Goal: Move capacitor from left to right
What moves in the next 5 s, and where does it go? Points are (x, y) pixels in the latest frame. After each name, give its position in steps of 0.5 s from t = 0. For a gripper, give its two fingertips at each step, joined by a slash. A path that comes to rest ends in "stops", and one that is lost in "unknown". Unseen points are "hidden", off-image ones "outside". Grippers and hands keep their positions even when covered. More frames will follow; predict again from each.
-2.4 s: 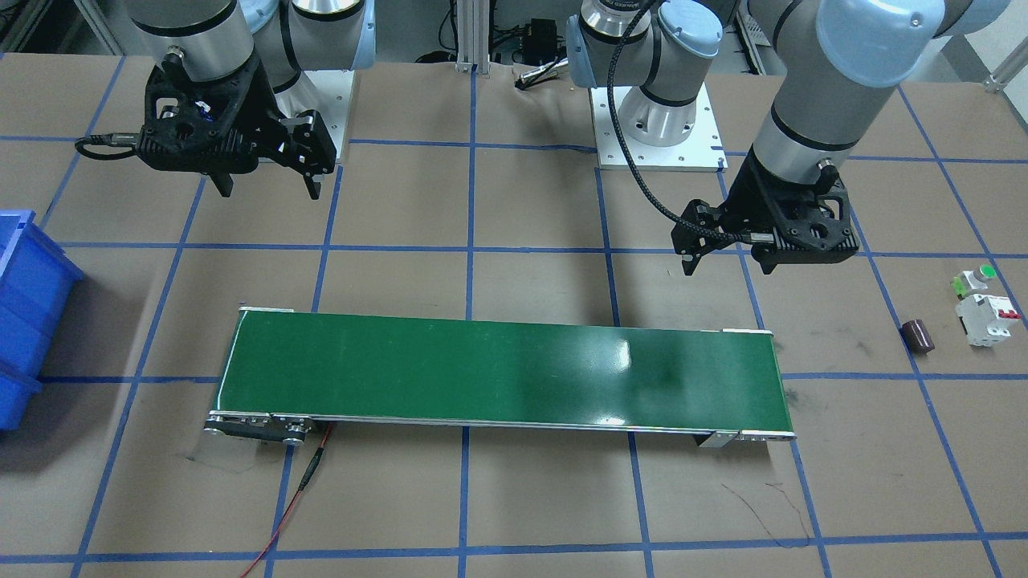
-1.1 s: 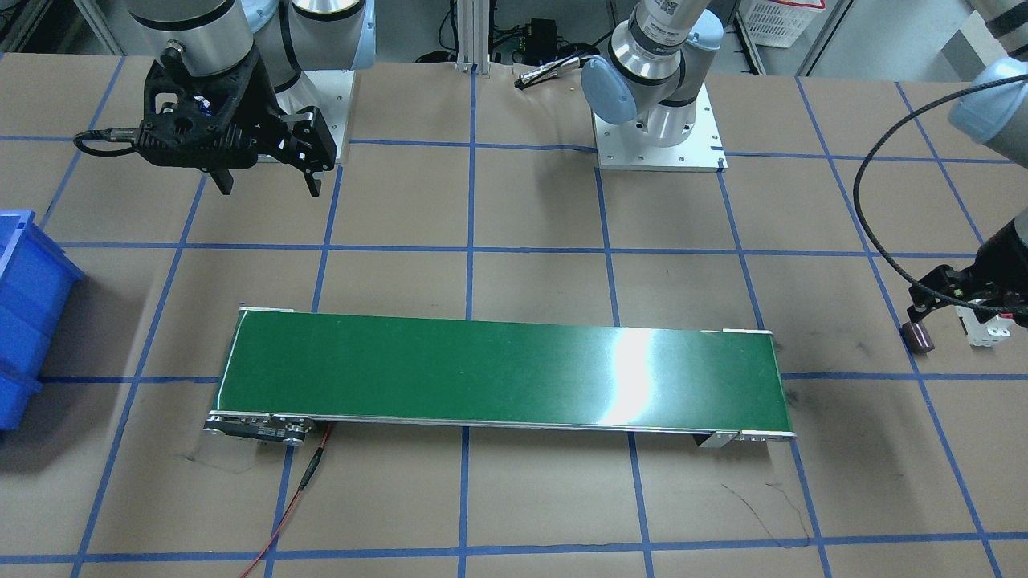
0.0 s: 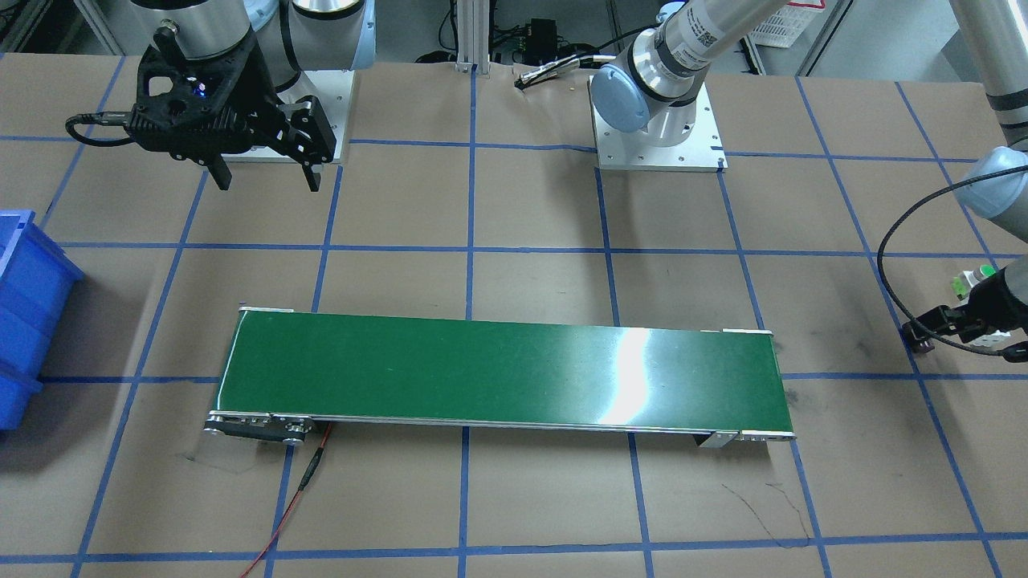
dark cylindrical capacitor: (917, 336) (917, 336) (917, 336) (924, 333) (944, 324) (881, 346) (809, 371) (782, 382) (771, 380) (742, 379) (705, 380)
robot's left gripper: (958, 339)/(910, 343) (951, 336)/(904, 342) (944, 331)/(898, 337) (930, 330)/(912, 333) (953, 314)/(934, 315) (887, 339)/(862, 335) (810, 366)/(787, 361) (789, 376)/(768, 373) (778, 379)/(757, 377) (809, 359)/(749, 357) (833, 288)/(758, 284)

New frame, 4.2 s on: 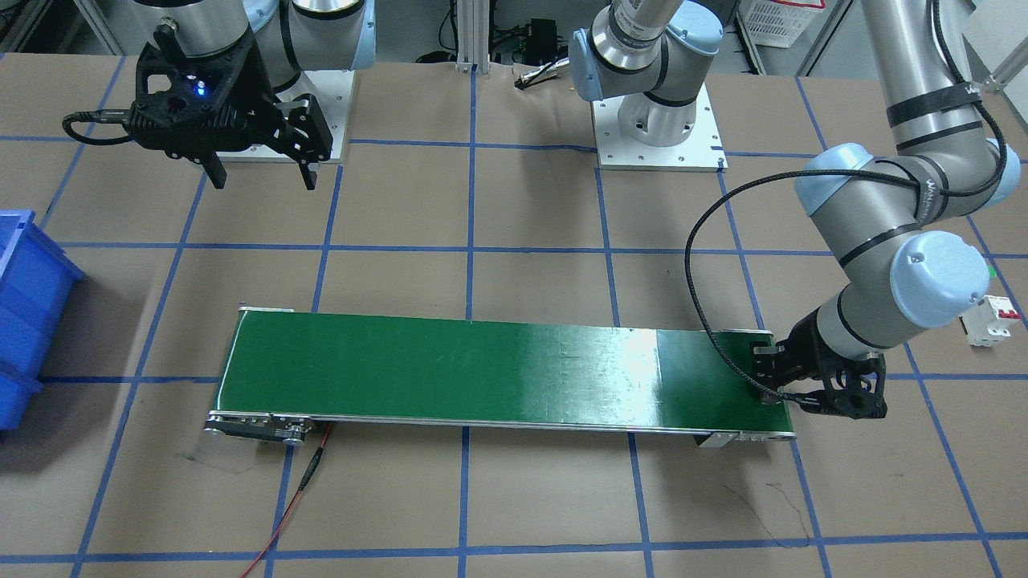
dark cylindrical capacitor: (768, 379) (731, 380) (693, 380) (662, 379) (631, 378) (599, 377) (566, 376) (533, 375) (501, 374) (468, 372) (436, 371)
robot's left gripper: (782, 376)/(755, 375) (821, 339)/(752, 337) (828, 281)/(753, 277) (786, 291)/(715, 284) (763, 290)/(693, 288) (754, 287)/(685, 285) (737, 286)/(669, 283) (735, 286)/(667, 282) (735, 286)/(667, 282) (730, 288)/(663, 283) (731, 302)/(663, 298)
robot's right gripper: (310, 186)/(226, 184) (309, 184)/(225, 185) (310, 192)/(227, 193) (322, 270)/(244, 271) (340, 332)/(269, 333) (340, 339)/(276, 340) (338, 345)/(274, 347) stops

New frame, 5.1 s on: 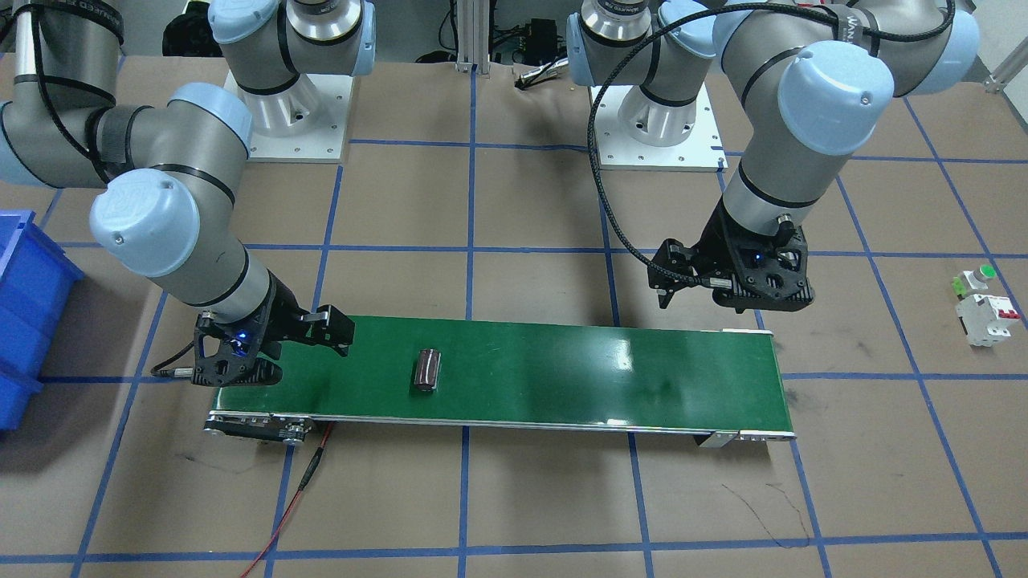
dark cylindrical capacitor: (427, 371) (397, 368) (362, 369) hidden hidden hidden hidden hidden hidden hidden hidden
robot's right gripper: (345, 349)/(282, 352) (354, 353)/(293, 354) (370, 357)/(310, 359) (351, 364)/(299, 364) (310, 370)/(288, 370) (140, 371)/(112, 369) outside outside outside outside (132, 197)/(33, 194)

